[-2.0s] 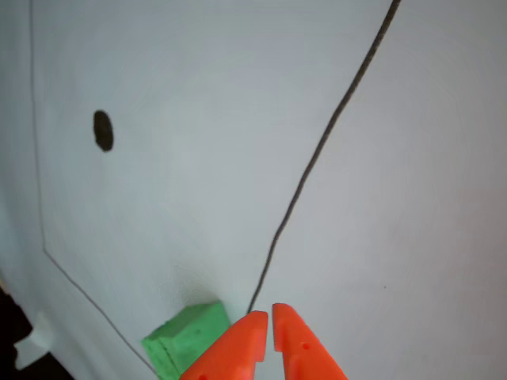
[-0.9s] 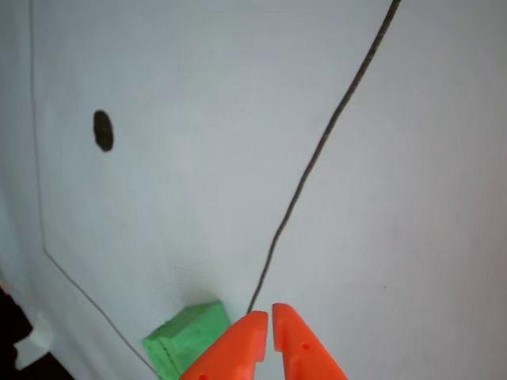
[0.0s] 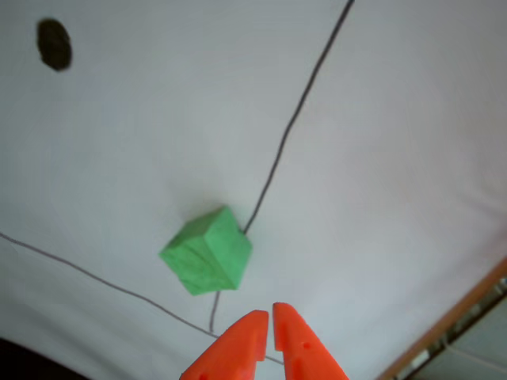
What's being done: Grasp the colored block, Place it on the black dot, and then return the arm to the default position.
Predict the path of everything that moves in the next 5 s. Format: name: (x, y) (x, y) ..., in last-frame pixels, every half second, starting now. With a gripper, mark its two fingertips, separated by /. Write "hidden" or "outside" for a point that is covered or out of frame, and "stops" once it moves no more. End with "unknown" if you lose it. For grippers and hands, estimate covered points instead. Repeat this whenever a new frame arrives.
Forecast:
green block: (208, 253) (183, 240) (204, 235) (225, 255) (234, 246) (226, 249) (229, 262) (218, 275) (218, 263) (199, 256) (164, 281)
orange gripper: (261, 312)/(280, 304) (262, 311)/(281, 304) (262, 310)/(281, 303) (263, 310)/(282, 303) (230, 305)/(281, 303) (102, 313)/(281, 305) (15, 343)/(280, 305) (0, 354)/(280, 305) stops

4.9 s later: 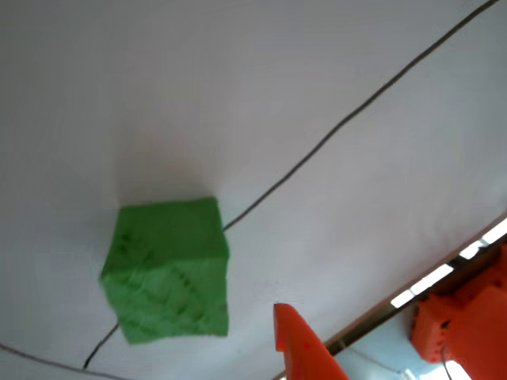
green block: (167, 270) (154, 326) (142, 344) (161, 358) (200, 363) (235, 361) stops
orange gripper: (0, 354)/(280, 305) (0, 354)/(280, 306) (0, 354)/(280, 306) (0, 348)/(280, 306) (81, 327)/(280, 306) (172, 307)/(280, 306) (178, 306)/(280, 306) stops

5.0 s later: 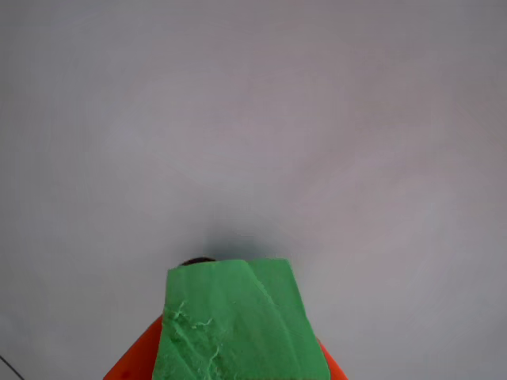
green block: (238, 361) (238, 361) (238, 361) (238, 361) (238, 361) (233, 358) (207, 340) (193, 312) (198, 150) (156, 98) (133, 124)
orange gripper: (178, 306)/(280, 305) (178, 306)/(280, 305) (178, 306)/(280, 305) (178, 306)/(280, 305) (178, 306)/(280, 305) (170, 306)/(280, 305) (127, 308)/(279, 304) (73, 314)/(278, 303) (96, 309)/(280, 302) (193, 305)/(280, 303) (250, 310)/(280, 304)

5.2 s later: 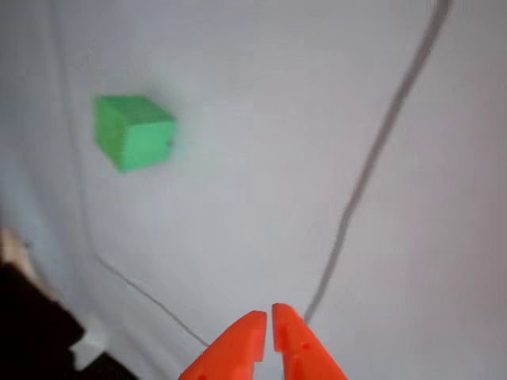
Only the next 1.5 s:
green block: (133, 131) (205, 151) (162, 160) (165, 162)

